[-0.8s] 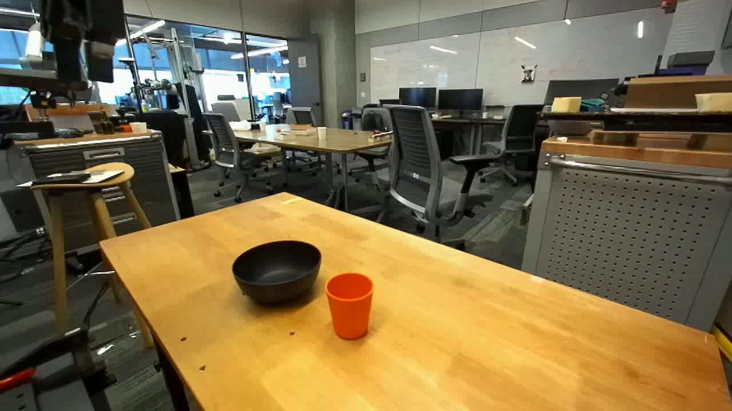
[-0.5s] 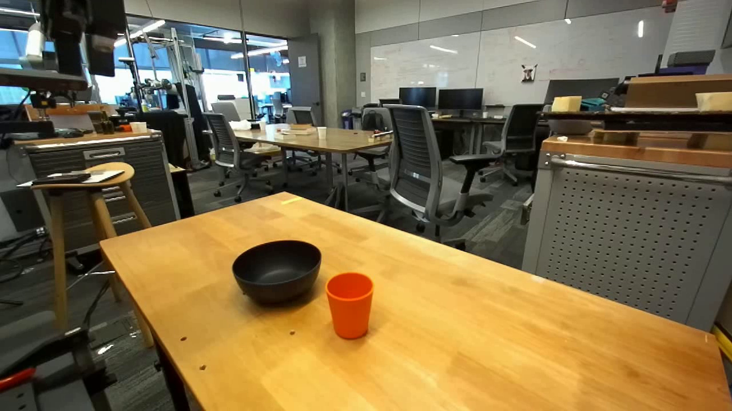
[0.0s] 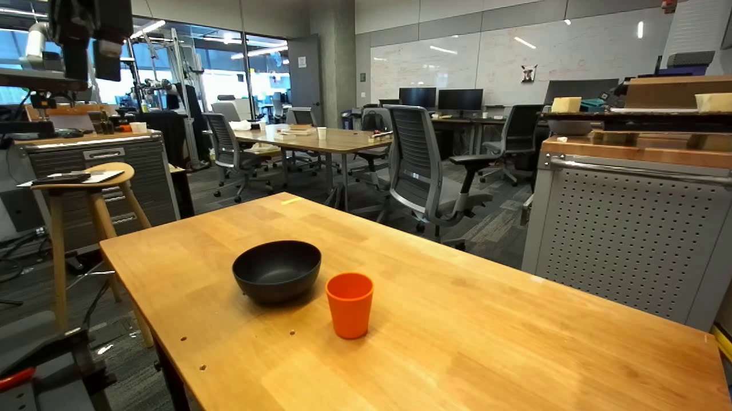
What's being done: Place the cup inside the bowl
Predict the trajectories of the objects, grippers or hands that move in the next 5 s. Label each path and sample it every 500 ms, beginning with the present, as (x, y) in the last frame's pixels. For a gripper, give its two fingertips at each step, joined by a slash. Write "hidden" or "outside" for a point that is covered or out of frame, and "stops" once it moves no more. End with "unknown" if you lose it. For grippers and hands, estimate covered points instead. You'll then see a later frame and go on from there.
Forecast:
orange plastic cup: (350, 305) (350, 305) (350, 305) (350, 305) (350, 305) (350, 305) (345, 308) (340, 312) stops
gripper: (108, 78)/(79, 79) (262, 118)/(231, 124) (341, 191)/(310, 185) (376, 260)/(349, 240) (360, 272)/(340, 245) (360, 267)/(341, 241) (361, 275)/(344, 248) (343, 288)/(331, 256) (331, 275)/(320, 244) (330, 296)/(323, 262) (335, 306)/(332, 290)

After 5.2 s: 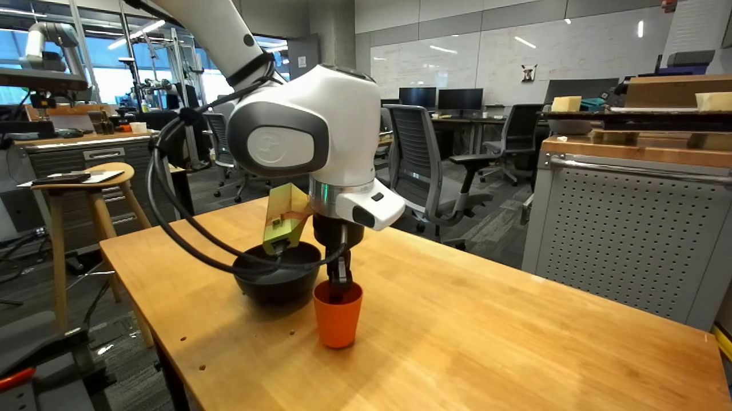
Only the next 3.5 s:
orange plastic cup: (337, 313) (340, 312) (321, 283) (300, 252) (280, 246) (282, 265) stops
gripper: (335, 303)/(334, 296) (337, 300)/(337, 296) (338, 266)/(337, 263) (312, 227)/(311, 225) (277, 236)/(276, 235) (279, 259)/(278, 257) (283, 259)/(279, 252) (288, 222)/(277, 207)

